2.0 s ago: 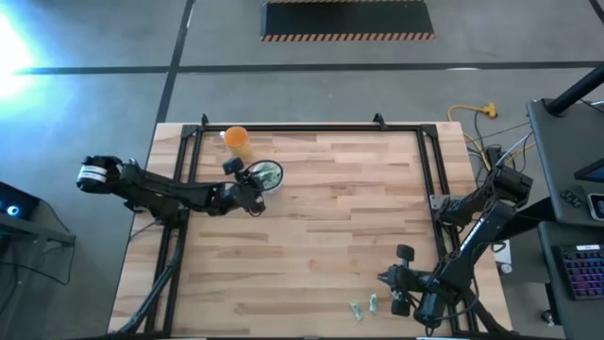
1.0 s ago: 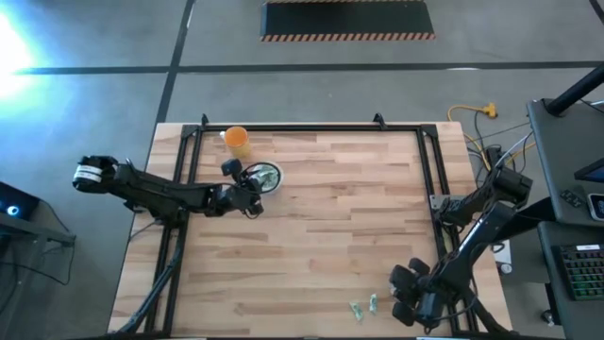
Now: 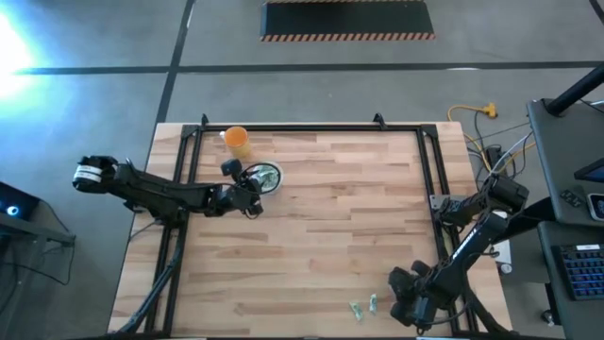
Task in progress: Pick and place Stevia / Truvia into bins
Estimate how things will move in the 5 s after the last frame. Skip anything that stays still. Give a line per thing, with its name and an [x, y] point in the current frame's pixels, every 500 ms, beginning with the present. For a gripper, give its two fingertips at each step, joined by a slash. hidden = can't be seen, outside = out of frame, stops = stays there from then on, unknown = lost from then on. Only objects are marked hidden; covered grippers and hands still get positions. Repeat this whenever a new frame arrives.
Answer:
green sweetener packet: hidden hidden hidden [301, 199] [293, 193] [281, 184] [268, 174] stops
robot's left gripper: [259, 171]/[263, 180] [259, 171]/[264, 180] [254, 179]/[258, 189] [252, 202]/[253, 213] [249, 212]/[249, 223] [250, 213]/[250, 224] [250, 213]/[250, 224] [250, 213]/[250, 224] [250, 213]/[251, 224] [262, 217]/[262, 229] [298, 252]/[293, 263]
robot's right gripper: [400, 299]/[402, 294] [385, 290]/[385, 290] [354, 244]/[354, 244] [324, 206]/[324, 206] [292, 176]/[292, 176] [272, 173]/[272, 173] [266, 175]/[266, 175] [266, 176]/[266, 174] [271, 179]/[272, 172] [323, 215]/[323, 208] [365, 269]/[365, 263]

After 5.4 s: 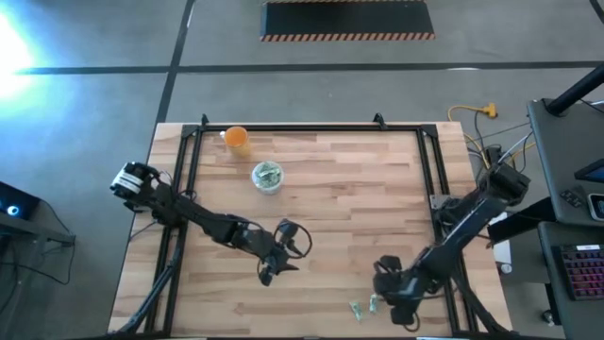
green sweetener packet: [373, 303] [372, 303] [371, 303] [370, 302] [368, 308] [361, 310] [344, 295] [325, 263] [314, 244] [321, 249] [322, 249]
green sweetener packet: [356, 311] [356, 311] [356, 311] [356, 311] [356, 311] [354, 311] [340, 294] [320, 261] [309, 242] stops
robot's left gripper: [304, 256]/[299, 267] [302, 255]/[297, 266] [301, 255]/[296, 266] [302, 256]/[297, 266] [301, 256]/[297, 266] [300, 256]/[296, 266] [300, 255]/[295, 266] [295, 254]/[291, 265] [297, 241]/[294, 251] [309, 238]/[307, 248] [309, 237]/[307, 247]
robot's right gripper: [380, 299]/[380, 295] [375, 303]/[373, 299] [373, 303]/[371, 298] [370, 300]/[369, 297] [370, 312]/[369, 309] [366, 320]/[365, 316] [347, 305]/[346, 302] [319, 268]/[318, 265] [311, 251]/[311, 248] [323, 253]/[322, 251] [325, 253]/[324, 251]

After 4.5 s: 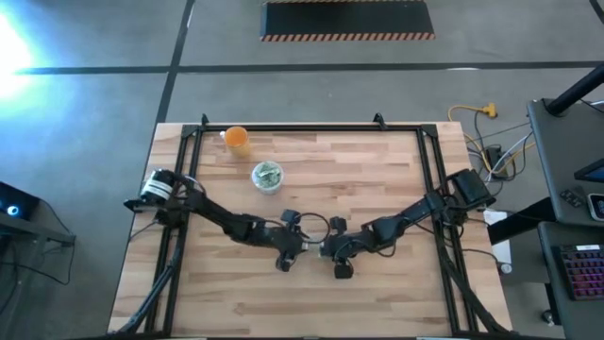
green sweetener packet: [321, 249] [322, 249] [324, 254] [325, 255] [325, 255] [325, 255] [325, 255] [325, 260] [327, 266] [326, 268] [322, 265]
green sweetener packet: [307, 244] [309, 244] [310, 242] [302, 234] [286, 202] [279, 191] [271, 180] [268, 178] stops
robot's left gripper: [309, 238]/[307, 248] [309, 237]/[307, 247] [308, 238]/[308, 244] [305, 239]/[305, 239] [291, 205]/[291, 205] [267, 175]/[267, 175] [265, 174]/[267, 179] [265, 175]/[270, 185] stops
robot's right gripper: [323, 253]/[322, 251] [325, 253]/[324, 251] [326, 259]/[326, 256] [327, 259]/[326, 257] [327, 259]/[327, 257] [326, 259]/[326, 257] [326, 259]/[326, 256] [326, 264]/[326, 262] [327, 270]/[325, 261] [327, 272]/[324, 261] [321, 267]/[319, 257]

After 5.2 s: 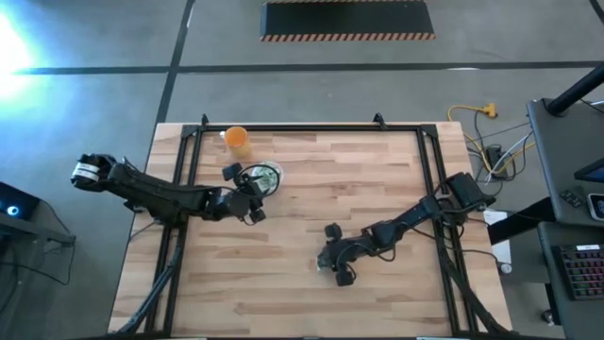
green sweetener packet: [321, 263] [312, 250] [291, 212] [274, 175] [270, 171] stops
robot's left gripper: [262, 176]/[268, 187] [262, 177]/[268, 188] [248, 187]/[253, 198] [240, 190]/[245, 202] [241, 191]/[245, 202] [241, 191]/[245, 202] [242, 188]/[247, 199] [254, 193]/[256, 207] [250, 168]/[252, 182] [232, 173]/[234, 186] [233, 178]/[235, 190]
robot's right gripper: [321, 264]/[319, 257] [315, 257]/[315, 255] [287, 212]/[287, 211] [275, 167]/[276, 165] [268, 164]/[269, 162] [273, 168]/[275, 163] [282, 174]/[284, 164] [316, 180]/[316, 169] [359, 184]/[359, 173] [378, 188]/[378, 177] [384, 197]/[383, 186]

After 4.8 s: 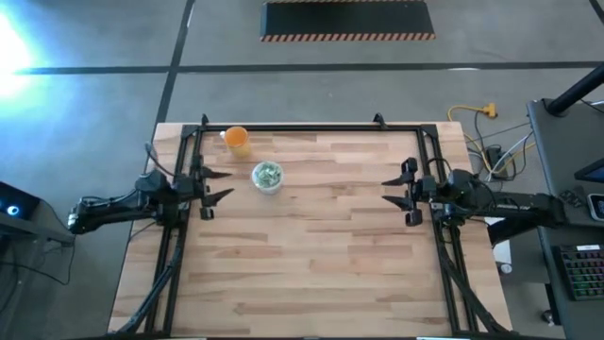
robot's left gripper: [234, 176]/[236, 188] [235, 181]/[236, 193] [238, 188]/[239, 200] [240, 189]/[241, 201] [242, 191]/[243, 203] stops

